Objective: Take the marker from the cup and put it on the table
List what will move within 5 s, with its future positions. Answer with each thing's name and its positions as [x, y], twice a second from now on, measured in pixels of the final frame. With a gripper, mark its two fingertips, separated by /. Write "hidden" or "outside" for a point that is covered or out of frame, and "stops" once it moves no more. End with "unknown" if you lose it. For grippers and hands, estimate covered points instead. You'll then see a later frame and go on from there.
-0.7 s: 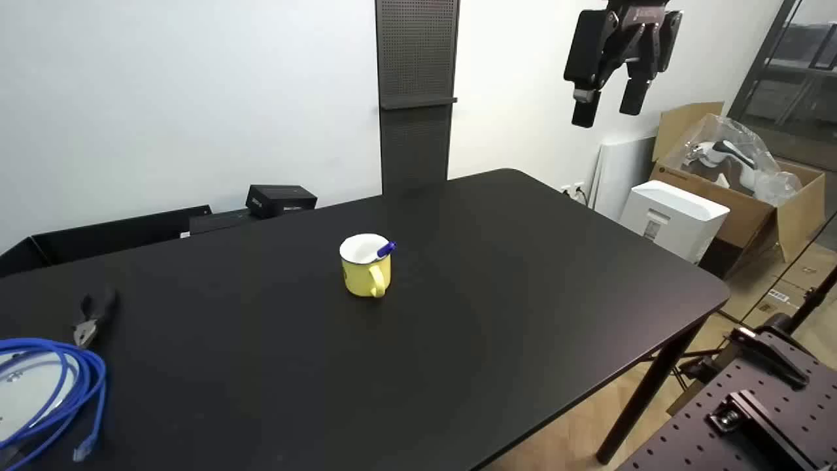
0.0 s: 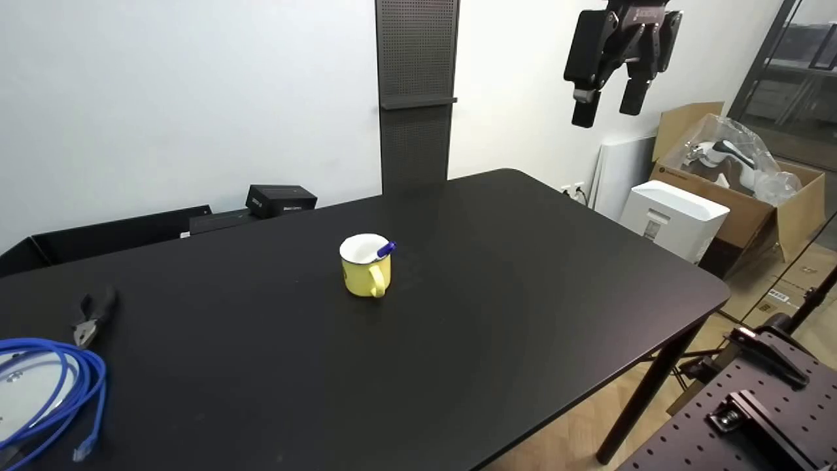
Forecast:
white marker with blue cap: [373, 260] [373, 260] [373, 260] [373, 260] [373, 260] [373, 260] [373, 260] [373, 260] [373, 260] [370, 259] [368, 242]
gripper: [627, 112]/[583, 124] [627, 112]/[583, 124] [590, 115]/[549, 129] [503, 141]/[469, 161] [441, 174]/[409, 196] [408, 195]/[378, 220] [408, 197]/[378, 222] [409, 220]/[380, 245] [400, 240]/[381, 257] [393, 246]/[386, 252] [388, 235]/[381, 241]

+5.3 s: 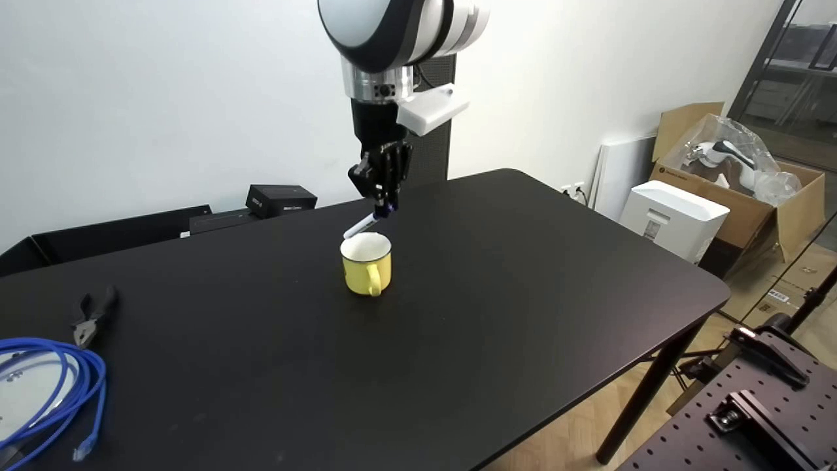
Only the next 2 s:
white marker with blue cap: [369, 221] [374, 215] [380, 247] [387, 281] [394, 315]
gripper: [390, 209]/[382, 215] [398, 197]/[391, 204] [404, 237]/[398, 243] [408, 264]/[402, 270] [412, 259]/[396, 276]

